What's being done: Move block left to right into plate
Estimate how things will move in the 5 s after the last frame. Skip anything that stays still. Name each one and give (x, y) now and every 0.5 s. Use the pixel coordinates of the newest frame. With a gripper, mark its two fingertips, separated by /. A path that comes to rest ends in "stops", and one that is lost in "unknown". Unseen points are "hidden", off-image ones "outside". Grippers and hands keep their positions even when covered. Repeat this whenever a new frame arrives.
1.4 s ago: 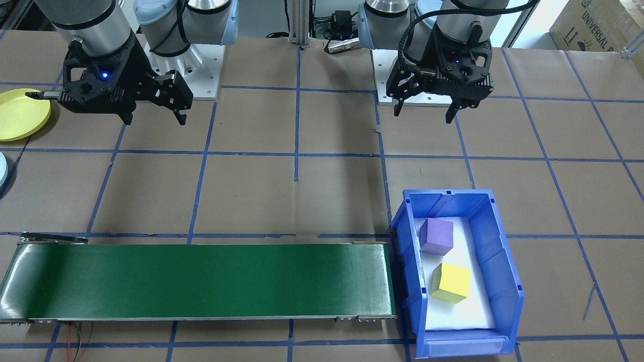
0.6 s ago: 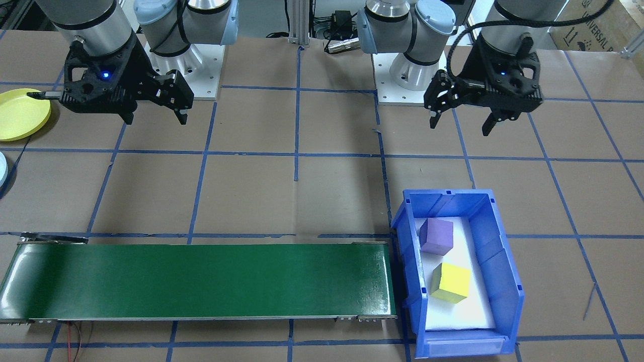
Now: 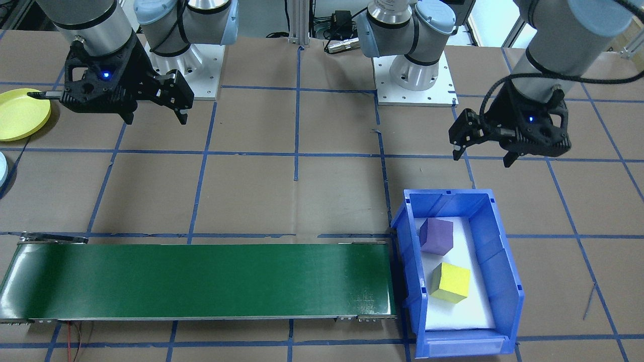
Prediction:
purple cube: (437, 236) (437, 236) (437, 236) (437, 236) (437, 236) (437, 236) (439, 238) (429, 232) (403, 213) (379, 214) (357, 236)
right gripper: (456, 159)/(506, 167) (442, 181)/(491, 191) (428, 203)/(475, 216) (421, 219)/(465, 233) (421, 227)/(460, 242) (424, 236)/(462, 249) (427, 242)/(463, 252) (417, 233)/(450, 242) (389, 210)/(423, 217) (374, 209)/(412, 216) (372, 233)/(417, 241)

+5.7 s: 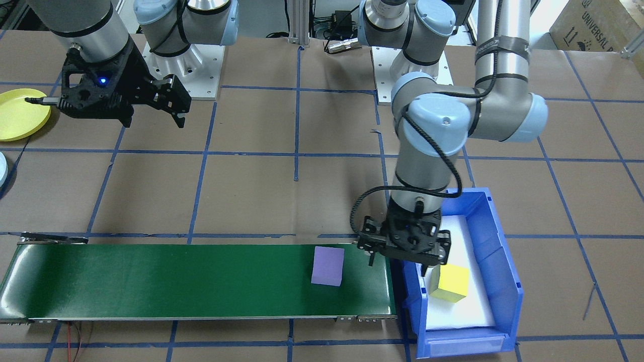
purple cube: (328, 265) (312, 266) (295, 266) (279, 267) (262, 267) (245, 267) (228, 267) (211, 267) (194, 267) (177, 267) (159, 268)
yellow cube: (451, 283) (451, 283) (451, 283) (450, 283) (449, 283) (448, 284) (447, 273) (440, 262) (402, 256) (365, 250) (348, 251)
left gripper: (128, 127)/(181, 127) (83, 163)/(149, 155) (39, 198)/(117, 184) (28, 223)/(113, 208) (30, 244)/(119, 229) (31, 265)/(125, 250) (40, 266)/(134, 252) (48, 266)/(142, 253) stops
right gripper: (370, 264)/(424, 275) (405, 272)/(452, 282) (439, 279)/(480, 289) (444, 281)/(482, 291) (437, 282)/(475, 292) (429, 282)/(467, 293) (429, 267)/(470, 275) (422, 252)/(466, 258) (385, 247)/(426, 255) (348, 242)/(386, 252) (359, 234)/(406, 246)

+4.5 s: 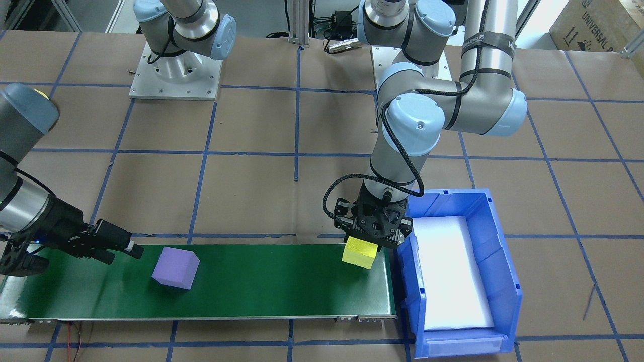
purple cube: (175, 267) (157, 268) (140, 269) (124, 270) (107, 271) (72, 250) (31, 221) (9, 206) hidden hidden hidden
yellow cube: (361, 249) (347, 251) (332, 253) (316, 253) (301, 253) (286, 253) (272, 253) (256, 254) (237, 254) (221, 254) (204, 254)
left gripper: (47, 266)/(141, 254) (47, 266)/(140, 255) (46, 271)/(136, 260) (44, 278)/(130, 267) (43, 286)/(124, 275) (28, 265)/(89, 256) (10, 234)/(43, 229) (0, 217)/(18, 214) outside outside outside
right gripper: (345, 241)/(382, 251) (360, 234)/(409, 245) (378, 208)/(432, 219) (399, 170)/(454, 179) (420, 132)/(475, 139) (425, 122)/(480, 129) stops

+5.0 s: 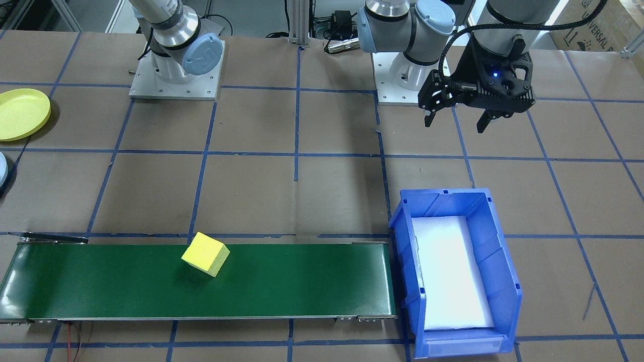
yellow cube: (205, 254) (190, 254) (174, 254) (159, 254) (145, 254) (121, 247) (86, 231) (52, 215) (25, 174) (4, 116) (8, 113)
left gripper: outside outside (5, 263)/(99, 262) (13, 268)/(108, 266) (24, 274)/(122, 270) (27, 268)/(117, 264) (19, 246)/(92, 244) (11, 224)/(67, 225) (5, 180)/(39, 179) (0, 124)/(10, 117) (0, 119)/(11, 112)

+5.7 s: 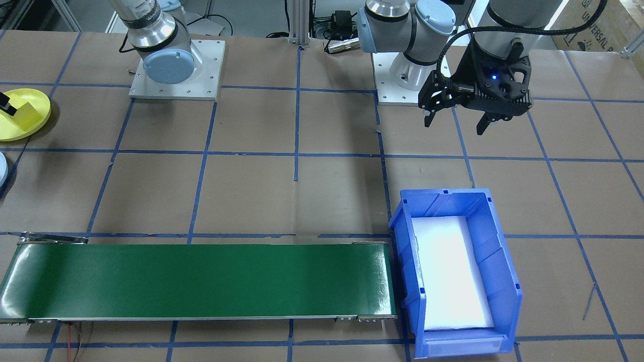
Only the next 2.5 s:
left gripper: (0, 121)/(16, 113) (35, 149)/(66, 144) (71, 176)/(116, 175) (99, 159)/(151, 157) (124, 126)/(180, 121) (128, 131)/(184, 127)

